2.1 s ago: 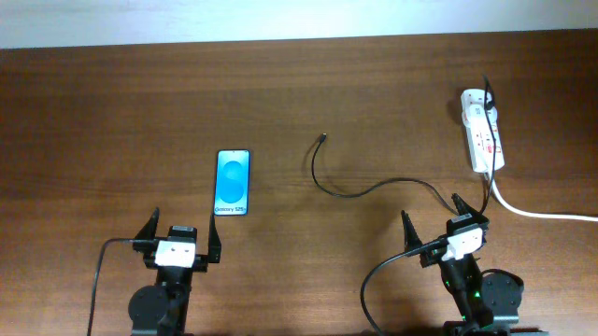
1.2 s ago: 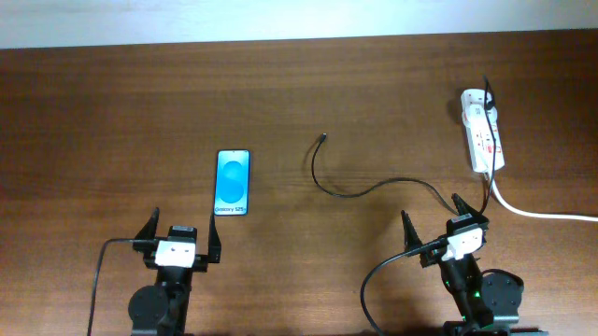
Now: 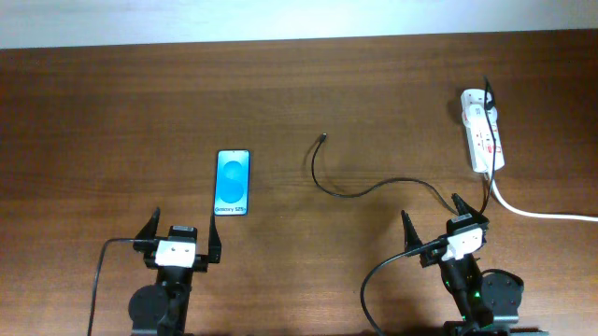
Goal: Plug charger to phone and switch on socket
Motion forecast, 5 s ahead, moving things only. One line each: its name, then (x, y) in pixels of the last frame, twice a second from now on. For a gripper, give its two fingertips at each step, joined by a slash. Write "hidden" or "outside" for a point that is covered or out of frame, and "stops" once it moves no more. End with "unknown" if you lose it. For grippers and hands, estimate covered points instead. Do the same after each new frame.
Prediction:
robot's left gripper: (160, 210)/(211, 214) (137, 193)/(194, 194) (167, 135)/(218, 146) (194, 141)/(238, 148) (190, 148)/(234, 148) (190, 143)/(233, 143) (207, 156)/(249, 157) (210, 171)/(248, 170) (216, 179)/(252, 177) (217, 184)/(248, 181) (216, 184)/(247, 181)

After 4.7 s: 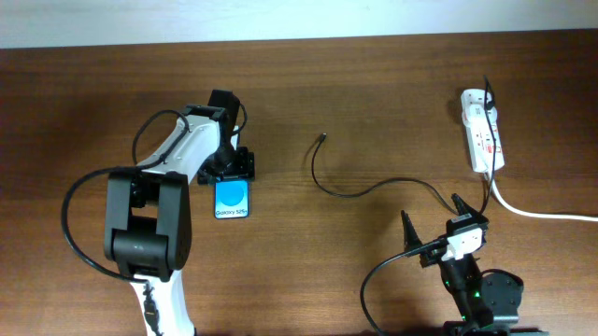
blue-screen smartphone: (232, 186) (230, 175) (236, 170) (247, 158) (259, 146) (256, 153) (247, 152) (238, 150) (247, 147) (266, 148) (266, 156)
robot's left gripper: (218, 184)/(248, 181) (216, 174)/(247, 171) (218, 168)/(249, 162) (248, 170)/(272, 149) (267, 162)/(274, 127) (250, 177)/(261, 146) (215, 184)/(233, 157) (227, 161)/(245, 133) (238, 159)/(253, 129) (259, 163)/(271, 132) (264, 170)/(277, 139)
robot's right gripper: (404, 212)/(452, 196) (404, 212)/(452, 196) (404, 212)/(452, 196) (404, 212)/(452, 196) (404, 212)/(452, 196) (404, 212)/(452, 196) (399, 214)/(444, 197) (379, 168)/(409, 154) (333, 143)/(353, 145) (292, 149)/(312, 155) (278, 154)/(293, 158)

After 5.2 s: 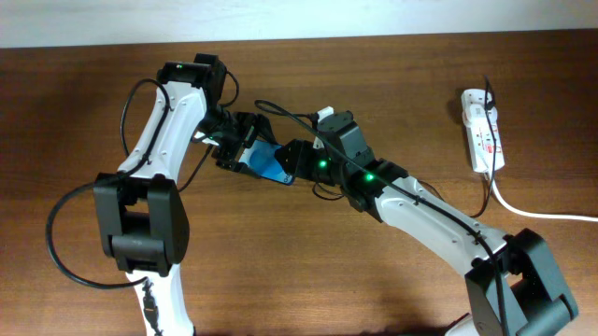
blue-screen smartphone: (266, 160) (267, 161) (268, 161) (272, 162) (280, 164) (314, 133) (334, 77) (313, 77) (319, 59) stops
robot's left gripper: (261, 175)/(275, 144) (262, 176)/(278, 146) (262, 176)/(278, 146) (262, 176)/(278, 146) (270, 162)/(271, 159) (269, 145)/(276, 134) (294, 97)/(301, 80) (305, 81)/(310, 64) (317, 49)/(320, 38) (319, 44)/(321, 38) (320, 42)/(321, 40)
robot's right gripper: (278, 154)/(291, 158) (276, 160)/(289, 164) (277, 163)/(286, 166) (278, 161)/(283, 163) (282, 163)/(283, 163) (317, 135)/(318, 135) (349, 72)/(349, 72) (317, 82)/(318, 82) (324, 69)/(324, 69) (318, 67)/(318, 68) (311, 69)/(311, 76)

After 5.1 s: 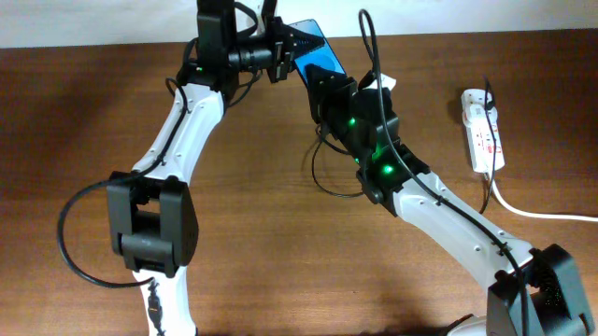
blue-screen smartphone: (318, 56) (299, 71) (241, 67) (226, 65) (228, 65) (228, 65) (228, 65) (229, 66) (235, 69) (263, 77) (283, 79)
robot's left gripper: (322, 42)/(323, 41) (303, 56)/(303, 55) (247, 53)/(247, 52) (231, 51)/(231, 50) (232, 51)/(232, 50) (232, 52)/(232, 50) (232, 52)/(232, 50) (232, 52)/(232, 50) (243, 55)/(243, 54) (262, 59)/(262, 58) (299, 63)/(300, 63)
robot's right gripper: (307, 71)/(308, 81) (353, 74)/(368, 101) (322, 124)/(359, 134) (315, 131)/(336, 137) (314, 140)/(329, 146) (306, 142)/(318, 148) (307, 139)/(320, 145) (316, 140)/(316, 141) (316, 142)/(316, 142) (369, 160)/(369, 159) (291, 158)/(291, 158)

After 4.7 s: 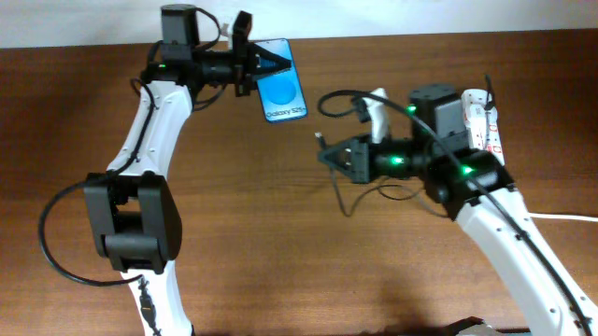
blue-screen smartphone: (279, 80) (286, 78) (290, 75) (290, 74) (291, 75) stops
black charging cable: (406, 186) (397, 183) (389, 180) stops
robot's left gripper: (288, 65)/(288, 64) (300, 60)/(300, 59) (300, 60)/(300, 59) (298, 59)/(298, 58) (300, 60)/(301, 59) (301, 60)/(301, 59) (301, 60)/(301, 59) (301, 58)/(301, 57) (301, 59)/(302, 58) (304, 59)/(304, 58) (306, 60)/(307, 59)
robot's right gripper: (322, 155)/(322, 155) (290, 153)/(291, 153) (293, 140)/(294, 140) (301, 139)/(301, 139) (303, 139)/(304, 139) (300, 140)/(301, 140) (298, 137)/(298, 137) (302, 139)/(302, 139) (300, 138)/(301, 138) stops

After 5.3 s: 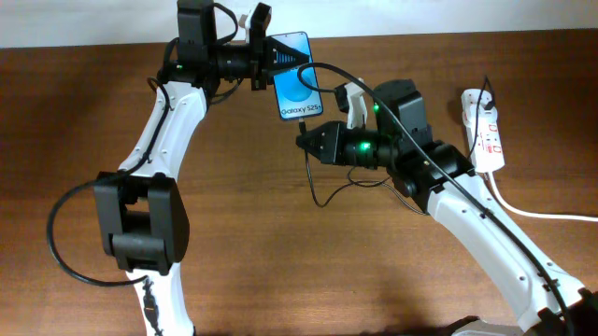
blue-screen smartphone: (296, 76) (296, 76) (297, 75) (297, 75) (299, 77) (294, 99) (277, 134) (273, 155) (272, 158) stops
black charging cable: (391, 183) (391, 183) (392, 184) (392, 184) (392, 184) (394, 194) (387, 193) stops
robot's left gripper: (307, 60)/(307, 59) (307, 60)/(307, 59) (307, 59)/(307, 59) (309, 60)/(309, 59) (311, 61)/(311, 60) (306, 84)/(306, 83) (282, 129)/(283, 128) (279, 144)/(280, 144) (270, 149)/(280, 145) (259, 153)/(271, 149) (248, 152)/(267, 147)
robot's right gripper: (301, 141)/(301, 141) (301, 141)/(301, 141) (305, 136)/(305, 136) (304, 134)/(304, 134) (301, 128)/(308, 129) (355, 141)/(367, 144) (366, 151)/(380, 154) stops

